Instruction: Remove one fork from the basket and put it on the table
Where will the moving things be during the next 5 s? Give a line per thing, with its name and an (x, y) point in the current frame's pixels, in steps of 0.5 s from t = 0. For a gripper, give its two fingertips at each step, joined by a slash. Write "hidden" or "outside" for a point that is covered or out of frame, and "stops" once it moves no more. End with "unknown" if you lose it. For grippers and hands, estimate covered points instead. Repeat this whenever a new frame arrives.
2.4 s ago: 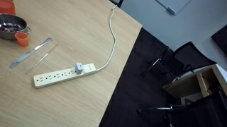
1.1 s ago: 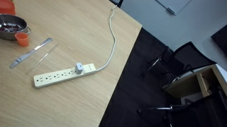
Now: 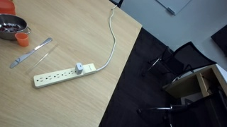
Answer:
metal fork: hidden hidden hidden hidden hidden hidden hidden (9, 46) (25, 55) (26, 55) (21, 61)
small orange cup: (22, 40) (22, 40) (22, 40) (22, 40) (22, 40) (22, 40) (22, 40) (22, 40) (22, 40) (22, 40) (34, 42)
clear straw: (43, 58) (43, 58) (43, 58) (43, 58) (43, 58) (43, 58) (43, 58) (43, 58) (49, 59) stops
black robot gripper: outside outside outside outside outside outside outside outside (9, 43)/(15, 43) (9, 40)/(14, 40) (4, 41)/(18, 43)

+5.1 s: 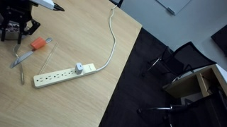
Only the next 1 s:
small orange cup: (38, 43) (49, 49) (46, 49)
black robot gripper: (2, 41)/(19, 44) (0, 27)/(21, 31) (0, 24)/(21, 28)

